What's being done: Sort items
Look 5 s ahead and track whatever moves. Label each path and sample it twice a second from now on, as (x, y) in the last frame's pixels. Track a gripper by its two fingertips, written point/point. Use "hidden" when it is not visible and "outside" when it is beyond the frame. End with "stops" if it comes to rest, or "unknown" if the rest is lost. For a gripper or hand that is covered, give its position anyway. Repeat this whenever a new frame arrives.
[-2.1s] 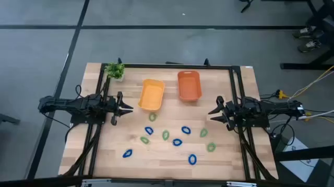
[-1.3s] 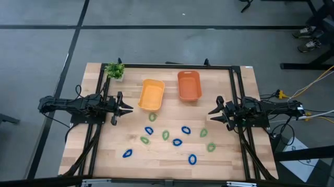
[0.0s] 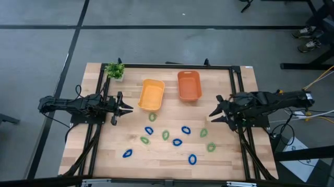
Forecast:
robot's right gripper: (210, 121)/(208, 117) (206, 138)/(203, 134) (201, 151)/(198, 146) (201, 146)/(199, 141) (201, 139)/(200, 135) (204, 136)/(203, 131) (205, 137)/(203, 133) (204, 137)/(203, 133) (203, 137)/(202, 133) stops

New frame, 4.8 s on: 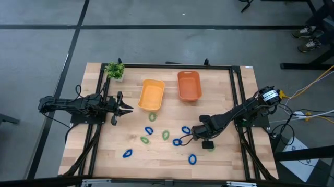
green hair tie: hidden hidden (187, 123) (182, 117) hidden hidden hidden hidden hidden hidden hidden
robot's right gripper: (201, 135)/(201, 135) (199, 134)/(199, 134) (191, 126)/(191, 126) (182, 120)/(182, 120) (175, 104)/(175, 104) (177, 90)/(177, 90) (181, 80)/(181, 80) (186, 73)/(186, 73) (187, 72)/(187, 72) (188, 78)/(188, 78) (189, 81)/(189, 81)

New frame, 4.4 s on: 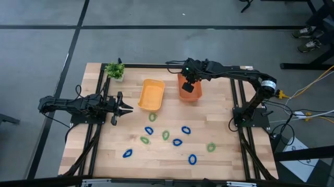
robot's right gripper: (188, 77)/(188, 77) (189, 81)/(189, 81) (189, 81)/(190, 80) (188, 81)/(189, 80) (188, 82)/(188, 81) (187, 84)/(189, 79) (185, 87)/(188, 82) (178, 94)/(180, 89) (175, 110)/(175, 105) (174, 116)/(174, 110) (178, 124)/(178, 117)

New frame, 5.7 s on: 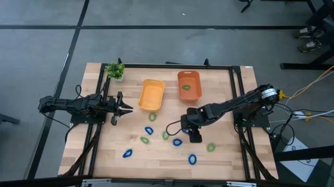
blue hair tie: (186, 130) (186, 130) (186, 130) hidden hidden hidden (178, 127) (170, 121) (165, 115) (160, 105) (156, 95)
robot's right gripper: (188, 133)/(187, 125) (189, 129)/(189, 122) (188, 130)/(189, 123) (188, 128)/(189, 124) (187, 127)/(187, 125) (184, 127)/(184, 126) (178, 124)/(178, 123) (170, 118)/(171, 117) (166, 112)/(166, 112) (161, 101)/(161, 101) (158, 92)/(158, 92)

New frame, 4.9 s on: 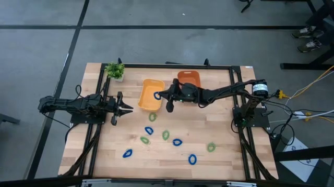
robot's right gripper: (159, 93)/(159, 92) (153, 92)/(153, 92) (151, 91)/(151, 91) (152, 92)/(152, 92) (151, 92)/(152, 91) (152, 92)/(153, 88) (152, 95)/(153, 92) (159, 97)/(160, 95) (167, 101)/(168, 98) (183, 109)/(184, 106) (192, 119)/(192, 116)

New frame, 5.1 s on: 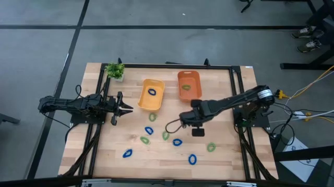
robot's right gripper: (193, 121)/(193, 117) (203, 134)/(203, 131) (211, 144)/(211, 141) (209, 147)/(208, 143) (211, 149)/(209, 143) (214, 148)/(212, 143) (209, 146)/(208, 141) (208, 144)/(207, 142) (206, 141)/(206, 140) (202, 134)/(202, 134) (195, 126)/(195, 126)

